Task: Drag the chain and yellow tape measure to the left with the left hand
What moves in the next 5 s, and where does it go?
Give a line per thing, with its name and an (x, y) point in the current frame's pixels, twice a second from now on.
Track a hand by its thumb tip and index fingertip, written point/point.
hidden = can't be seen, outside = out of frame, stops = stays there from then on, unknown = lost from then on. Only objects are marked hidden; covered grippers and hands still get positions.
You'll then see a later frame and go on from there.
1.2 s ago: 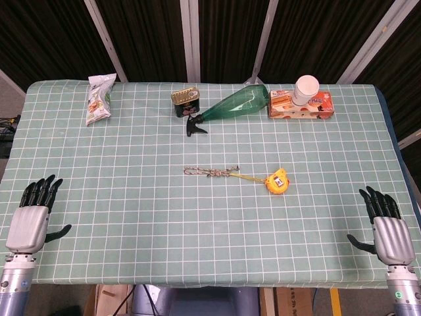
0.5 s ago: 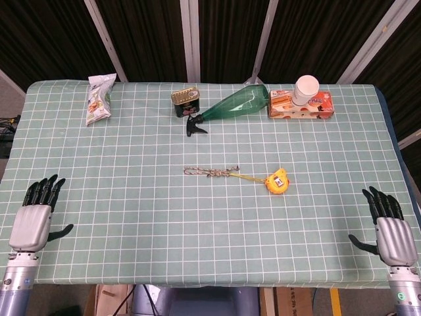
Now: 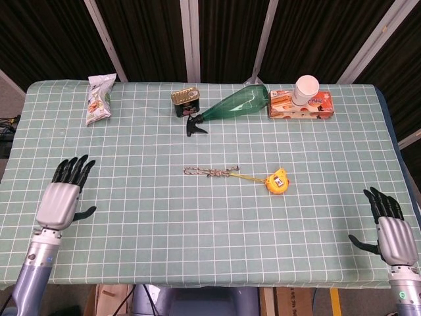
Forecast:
yellow tape measure: (276, 182) (276, 182) (276, 182) (276, 182) (276, 182) (276, 182) (276, 182) (276, 182) (274, 181) (265, 181) (240, 178)
braided chain: (212, 172) (212, 172) (212, 172) (212, 172) (212, 172) (212, 172) (212, 172) (212, 171) (212, 170) (206, 165) (181, 159)
left robot hand: (95, 207)/(94, 161) (151, 188)/(158, 166) (181, 177)/(187, 166) (187, 172)/(191, 165) (187, 172)/(190, 166) (187, 171)/(189, 167) (187, 171)/(189, 167) (187, 168)/(190, 165) (187, 164)/(190, 161) (181, 156)/(184, 153) (157, 150)/(160, 147)
right robot hand: (349, 236)/(364, 190) (351, 235)/(369, 190) (356, 235)/(376, 190) (360, 235)/(381, 191) stops

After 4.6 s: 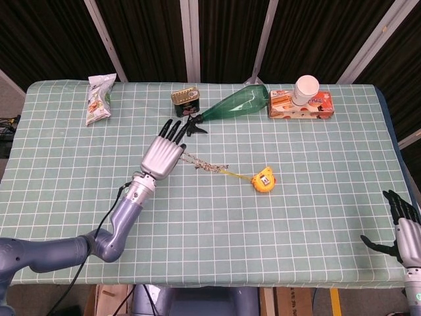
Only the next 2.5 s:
yellow tape measure: (262, 180) (235, 178) (196, 174) (163, 173) (133, 173) (128, 173)
braided chain: (203, 165) (176, 158) (134, 156) (100, 155) (69, 155) (63, 175)
left robot hand: (178, 155)/(182, 151) (151, 149)/(155, 145) (106, 147)/(108, 144) (71, 146)/(72, 143) (39, 145)/(39, 141) (34, 164)/(30, 126)

